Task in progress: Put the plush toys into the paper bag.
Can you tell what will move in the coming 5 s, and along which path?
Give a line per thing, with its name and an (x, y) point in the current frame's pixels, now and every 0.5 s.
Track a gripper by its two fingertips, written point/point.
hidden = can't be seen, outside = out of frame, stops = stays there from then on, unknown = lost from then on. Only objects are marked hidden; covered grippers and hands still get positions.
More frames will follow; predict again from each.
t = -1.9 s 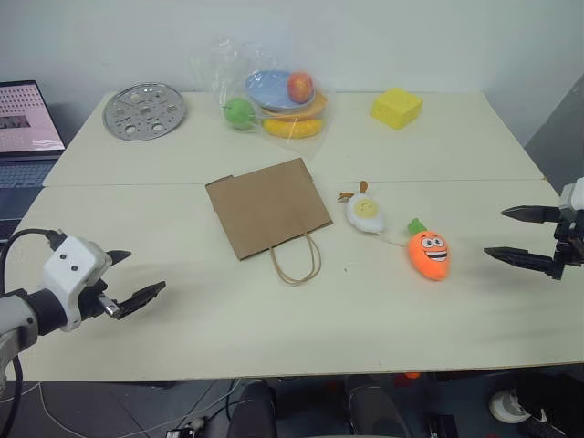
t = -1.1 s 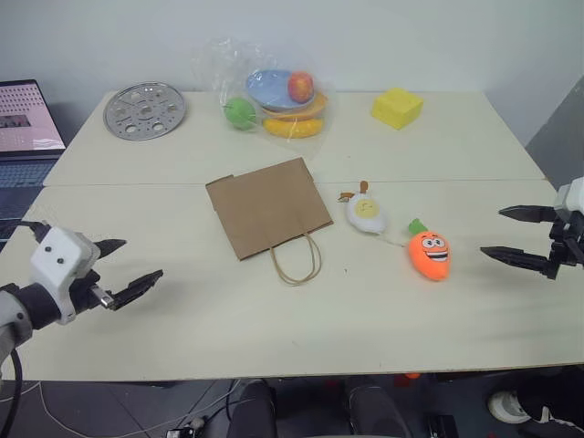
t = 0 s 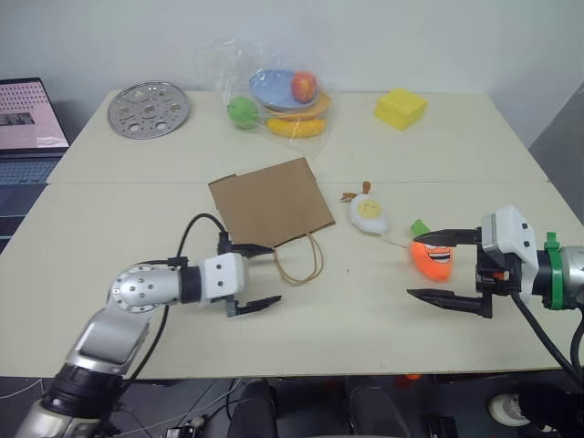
brown paper bag: (270, 208) (275, 207) (276, 206) (276, 206) (275, 203) (274, 198) (272, 193) (275, 191) (281, 193) stops
left gripper: (275, 250)/(281, 297) (290, 242)/(297, 286) (301, 241)/(306, 279) (302, 247)/(305, 258) (288, 206)/(291, 211) (272, 153)/(274, 157) (255, 99)/(257, 104) (268, 106)/(270, 110) (286, 141)/(288, 146) (297, 159)/(298, 164) (297, 160)/(299, 164)
right gripper: (413, 239)/(407, 291) (409, 243)/(402, 295) (408, 247)/(401, 298) (398, 242)/(387, 292) (369, 230)/(356, 273) (335, 218)/(321, 253) (302, 206)/(287, 232) (308, 200)/(295, 224) (315, 194)/(306, 214) (364, 205)/(351, 236) (372, 209)/(359, 230)

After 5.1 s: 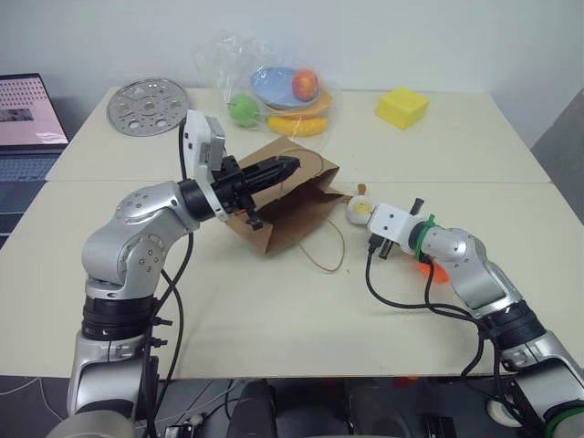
fried egg plush toy: (363, 211) (335, 210) (283, 204) (282, 212) (282, 213) (282, 214) (280, 216) (287, 218) (286, 215) (287, 216) (280, 219)
orange carrot plush toy: (432, 253) (432, 253) hidden (436, 258) (434, 256) (433, 253) (356, 219) (307, 193) (296, 195) (294, 199) (289, 200)
left gripper: (297, 160)/(299, 164) (300, 158)/(302, 162) (299, 154)/(301, 159) (298, 152)/(300, 157) (299, 153)/(301, 158) (300, 154)/(302, 159) (290, 145)/(292, 150) (300, 152)/(302, 157) (298, 148)/(300, 152) (298, 143)/(300, 147) (296, 140)/(298, 145)
right gripper: (370, 209)/(358, 226) (348, 210)/(346, 219) (279, 194)/(275, 203) (308, 178)/(297, 223) (375, 211)/(366, 241) (443, 245)/(435, 260) (368, 215)/(369, 227) (308, 186)/(305, 195) (316, 179)/(302, 208) (365, 205)/(351, 238) (346, 229)/(336, 243)

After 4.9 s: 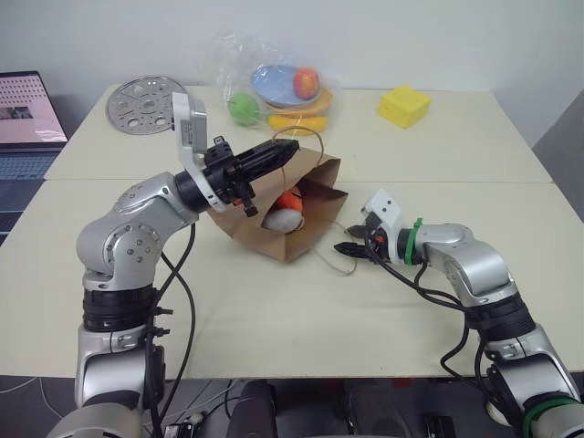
brown paper bag: (279, 203) (283, 201) (337, 218) (345, 221) (348, 223) (351, 225) (353, 226) (356, 227) (356, 232) (365, 246) (364, 247)
fried egg plush toy: (282, 220) (275, 214) hidden hidden hidden (337, 234) (339, 234) hidden hidden hidden hidden
orange carrot plush toy: (288, 201) (291, 199) hidden hidden hidden (359, 225) (362, 225) hidden hidden hidden hidden
left gripper: (297, 141)/(298, 146) (295, 135)/(297, 140) (308, 138)/(309, 142) (310, 128)/(322, 150) (304, 174)/(320, 203) (297, 220)/(318, 257) (318, 220)/(344, 257) (332, 224)/(342, 239) (322, 220)/(326, 226) (330, 226)/(332, 233) (299, 221)/(302, 251)
right gripper: (347, 230)/(334, 246) (345, 224)/(343, 228) (357, 167)/(356, 171) (375, 165)/(371, 173) (409, 188)/(401, 214) (443, 211)/(432, 255) (428, 224)/(421, 272) (420, 220)/(411, 271) (434, 215)/(418, 267) (487, 228)/(462, 278) (501, 218)/(476, 266)

